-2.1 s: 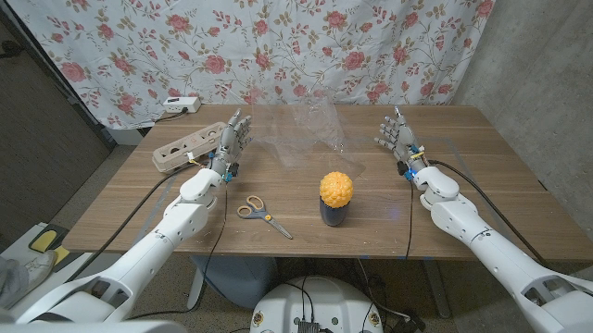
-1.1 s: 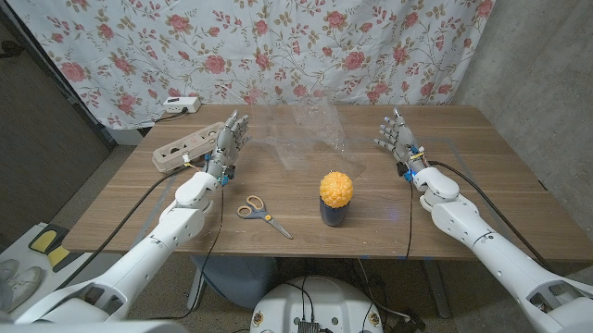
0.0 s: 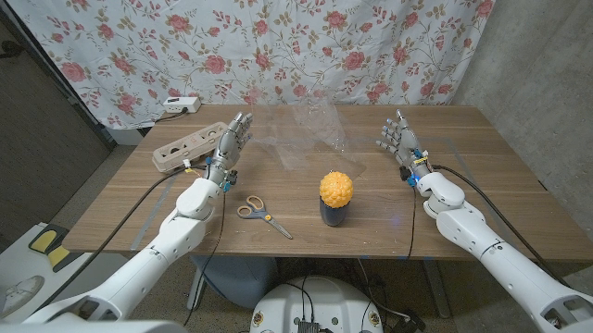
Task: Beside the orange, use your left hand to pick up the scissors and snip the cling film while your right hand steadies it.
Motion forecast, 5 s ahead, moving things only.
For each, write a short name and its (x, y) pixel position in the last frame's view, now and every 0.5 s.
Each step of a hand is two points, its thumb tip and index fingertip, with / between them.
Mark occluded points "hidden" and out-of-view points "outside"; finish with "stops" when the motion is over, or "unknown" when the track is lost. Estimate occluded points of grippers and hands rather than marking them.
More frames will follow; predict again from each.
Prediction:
left hand: (241, 113)/(251, 114) (244, 111)/(252, 111) (250, 110)/(253, 108) (254, 110)/(254, 106) (258, 111)/(256, 105) (264, 111)/(261, 104) (270, 113)/(266, 104) (278, 117)/(274, 104) (287, 124)/(283, 106) (294, 131)/(291, 109) (298, 137)/(297, 114)

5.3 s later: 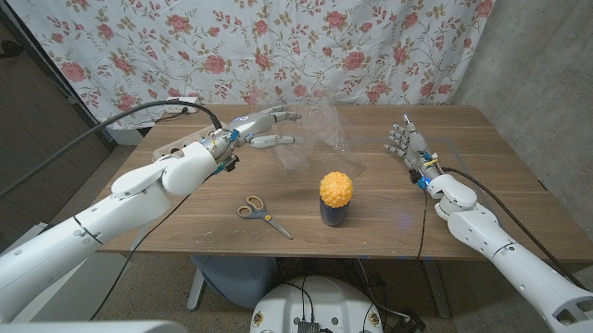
left hand: (301, 141)/(301, 117) (304, 147)/(304, 117) (307, 149)/(309, 115) (310, 152)/(316, 115) (311, 157)/(320, 117) (310, 163)/(325, 124) (306, 169)/(324, 134) (302, 176)/(323, 143) (295, 181)/(320, 152) (285, 188)/(314, 161) (277, 198)/(308, 172)

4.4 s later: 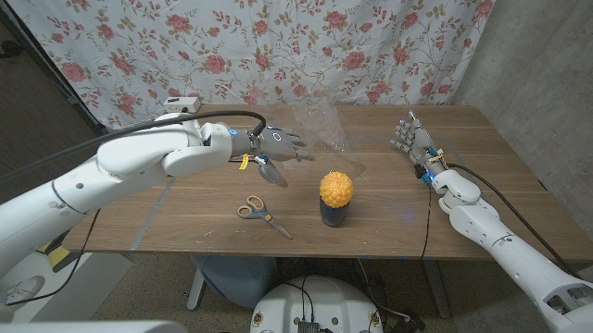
left hand: (287, 186)/(315, 158) (278, 197)/(309, 170) (271, 202)/(304, 178) (268, 203)/(303, 179) (264, 203)/(301, 181) (261, 203)/(297, 182) (258, 203)/(292, 184) (256, 206)/(289, 186) (255, 209)/(288, 190) stops

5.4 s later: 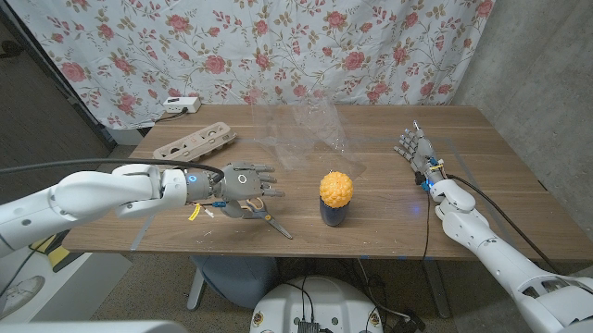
left hand: (253, 215)/(284, 194) (251, 216)/(283, 197) (249, 218)/(281, 200) (247, 220)/(280, 203) (247, 223)/(281, 205) (247, 226)/(282, 207) (247, 227)/(281, 209) (247, 229)/(281, 211) stops
right hand: (415, 121)/(406, 130) (414, 120)/(405, 128) (413, 119)/(403, 127) (411, 118)/(401, 125) (407, 114)/(396, 119) (404, 113)/(392, 118) stops

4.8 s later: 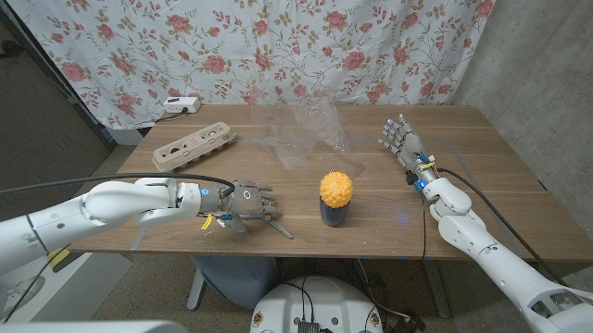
grey and yellow scissors: (262, 215) (262, 215) (260, 217) (260, 218) (257, 219) (255, 220) (258, 220) (266, 210) (274, 198) (279, 189) (283, 182)
left hand: (246, 230)/(283, 214) (248, 230)/(281, 214) (250, 227)/(280, 216) (252, 226)/(280, 217) (254, 225)/(281, 217) (254, 225)/(282, 218) (257, 225)/(284, 219) (266, 214)/(289, 205) (273, 201)/(301, 191) (277, 193)/(306, 181) (280, 187)/(310, 172)

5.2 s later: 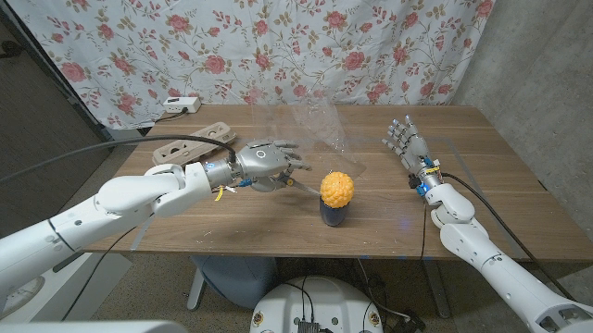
grey and yellow scissors: (284, 179) (289, 175) (294, 170) (297, 161) (299, 150) (297, 143) (291, 138) (284, 134) (278, 130) (274, 130) (270, 129)
left hand: (282, 184)/(311, 168) (287, 179)/(316, 162) (292, 174)/(321, 156) (294, 167)/(322, 144) (295, 157)/(321, 129) (293, 151)/(315, 119) (290, 144)/(304, 112) (285, 139)/(291, 105) (279, 135)/(277, 100) (276, 133)/(268, 101) (273, 132)/(259, 102)
right hand: (408, 116)/(395, 120) (406, 116)/(393, 120) (404, 116)/(391, 120) (404, 116)/(391, 120) (403, 116)/(391, 120) (401, 116)/(389, 121) (399, 117)/(387, 123) (396, 118)/(385, 123) stops

